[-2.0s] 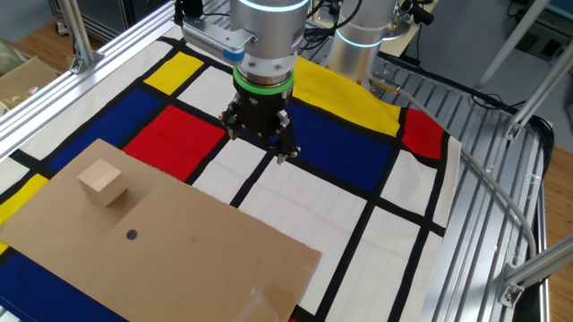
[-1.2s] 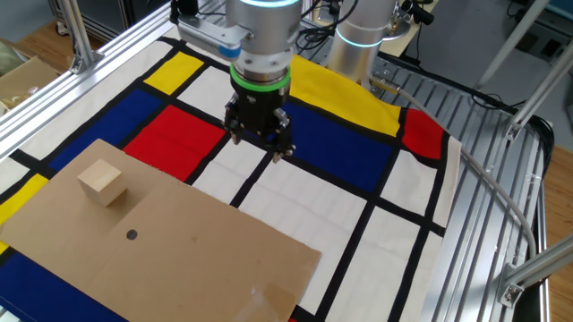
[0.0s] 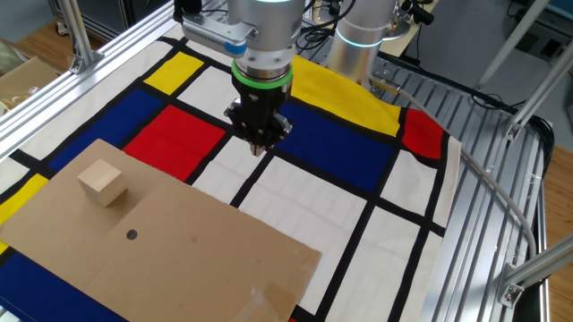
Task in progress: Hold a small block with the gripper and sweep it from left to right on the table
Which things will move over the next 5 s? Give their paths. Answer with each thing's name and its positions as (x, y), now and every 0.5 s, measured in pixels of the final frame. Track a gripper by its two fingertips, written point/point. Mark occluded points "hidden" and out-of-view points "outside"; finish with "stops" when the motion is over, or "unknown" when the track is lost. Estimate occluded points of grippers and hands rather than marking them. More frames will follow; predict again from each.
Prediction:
gripper: (257, 153)/(257, 153) (256, 154)/(256, 154) (246, 161)/(246, 161) (217, 176)/(217, 176) (176, 193)/(176, 193) (138, 197)/(138, 197) (108, 195)/(108, 195) (79, 191)/(79, 191) (54, 193)/(54, 193) stops

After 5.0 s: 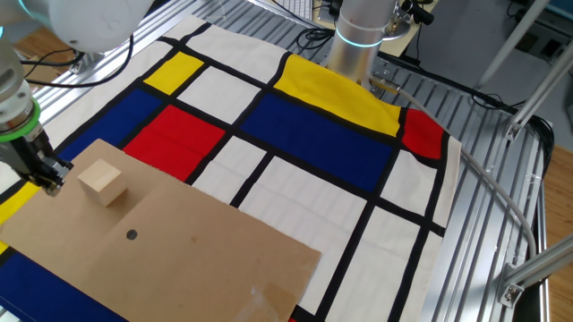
gripper: (54, 193)/(54, 193) (56, 192)/(56, 192) (54, 193)/(54, 193) (55, 193)/(55, 193) (55, 192)/(55, 192) (55, 193)/(55, 193) (55, 192)/(55, 192) (55, 193)/(55, 193) (55, 190)/(55, 190) (72, 174)/(72, 174) (81, 170)/(81, 170)

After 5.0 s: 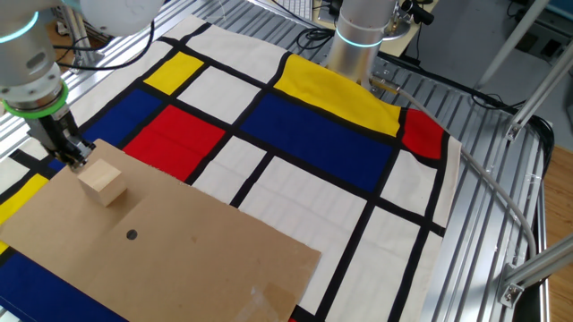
gripper: (84, 169)/(84, 169) (93, 168)/(93, 168) (96, 168)/(96, 168) (98, 167)/(98, 167) (98, 167)/(98, 167) (98, 168)/(98, 168) (97, 168)/(97, 168) (97, 168)/(97, 168) (99, 171)/(94, 167) (106, 176)/(88, 161) (112, 180)/(79, 154)

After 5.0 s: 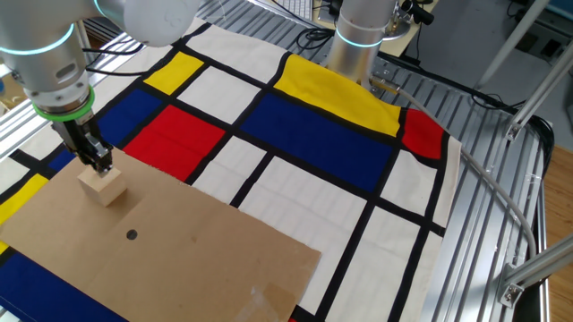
gripper: (109, 178)/(84, 158) (112, 181)/(79, 154) (111, 184)/(78, 157) (110, 188)/(77, 161) (113, 190)/(80, 163) (116, 191)/(84, 165) (117, 193)/(84, 167) (121, 194)/(89, 168) stops

